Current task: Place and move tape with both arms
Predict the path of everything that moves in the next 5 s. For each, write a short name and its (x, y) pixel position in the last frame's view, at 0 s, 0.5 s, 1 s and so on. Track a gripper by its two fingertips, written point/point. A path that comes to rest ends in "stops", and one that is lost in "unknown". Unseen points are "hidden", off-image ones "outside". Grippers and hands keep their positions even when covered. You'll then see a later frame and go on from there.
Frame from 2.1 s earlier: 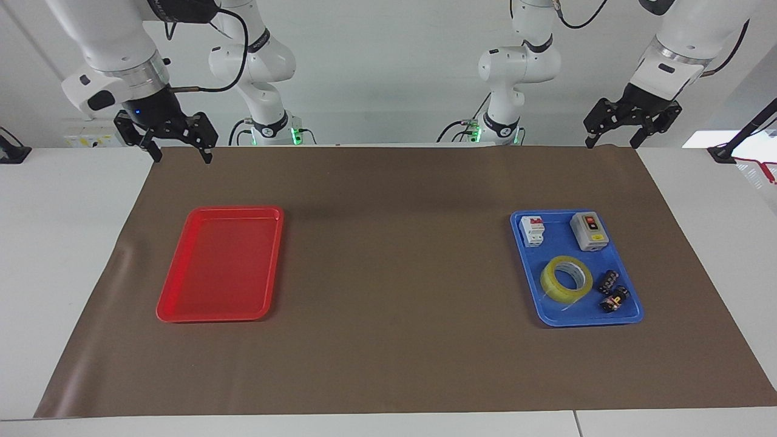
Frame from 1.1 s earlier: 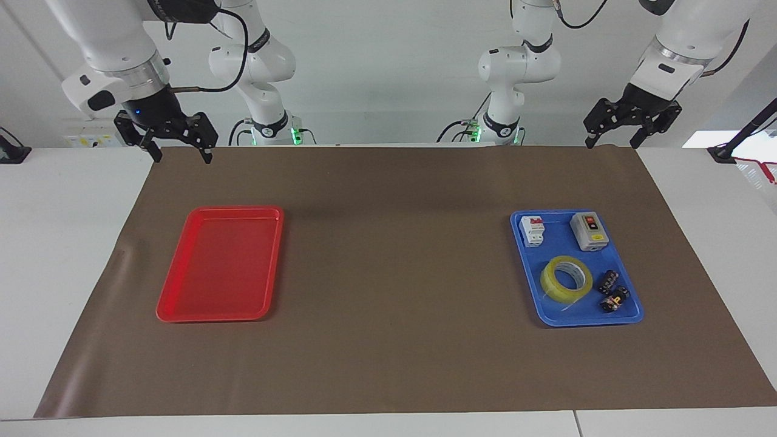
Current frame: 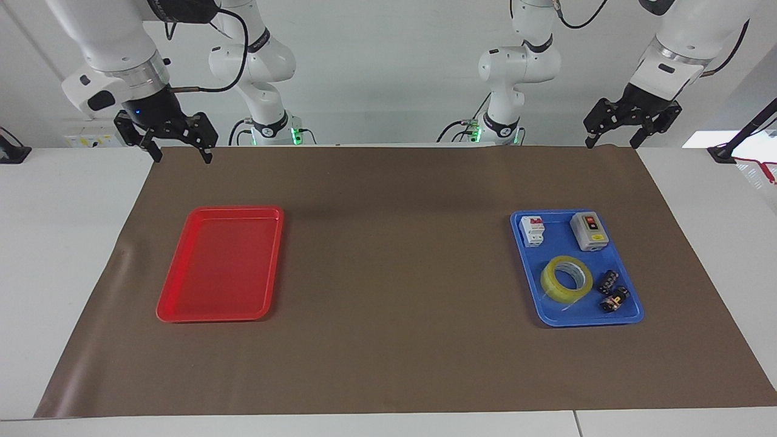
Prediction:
yellow tape roll: (566, 279) (566, 279) (566, 279) (566, 279) (566, 279) (566, 279) (566, 279) (566, 279) (560, 275) (519, 258) (442, 249)
robot's left gripper: (593, 144)/(635, 144) (592, 144)/(634, 144) (594, 155)/(636, 155) (594, 221)/(635, 220) (591, 262)/(629, 261) (580, 272)/(615, 270) (571, 282)/(602, 278) (578, 285)/(593, 283) (586, 274)/(593, 273) (536, 259)/(544, 258) (451, 245)/(458, 244)

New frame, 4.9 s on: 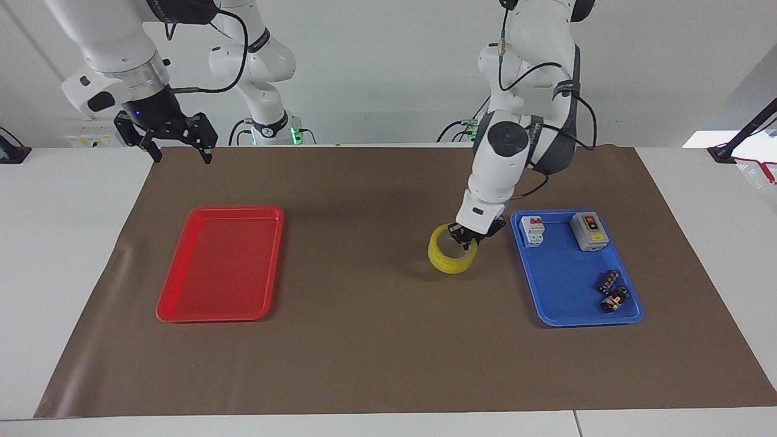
yellow tape roll: (453, 249) (412, 250) (393, 248) stops
robot's left gripper: (467, 248)/(475, 246) (420, 248)/(428, 246) (403, 248)/(410, 246) (398, 250)/(428, 243) (452, 240)/(486, 231) (536, 219)/(573, 214) (579, 183)/(618, 181) (589, 166)/(629, 164) (593, 161)/(634, 160) stops
robot's right gripper: (160, 158)/(206, 159) (159, 158)/(206, 159) (159, 158)/(205, 160) (159, 158)/(206, 160) (163, 161)/(209, 162) (239, 186)/(282, 179) (338, 227)/(374, 219) (368, 248)/(400, 240) (363, 255)/(394, 246) (362, 256)/(392, 247) (373, 255)/(382, 253)

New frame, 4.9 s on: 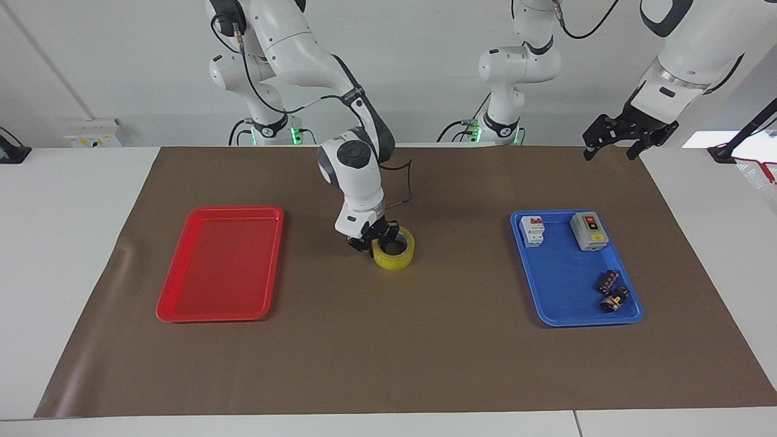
yellow tape roll: (393, 248) (386, 241) (298, 239) (228, 248) (226, 249) stops
robot's right gripper: (372, 256)/(384, 252) (367, 251)/(374, 249) (273, 247)/(282, 245) (202, 264)/(211, 261) (203, 263)/(212, 260) (205, 263)/(213, 260) (195, 265)/(217, 257) (182, 251)/(221, 246) (164, 196)/(206, 197) (158, 156)/(199, 163) (175, 154)/(220, 158)

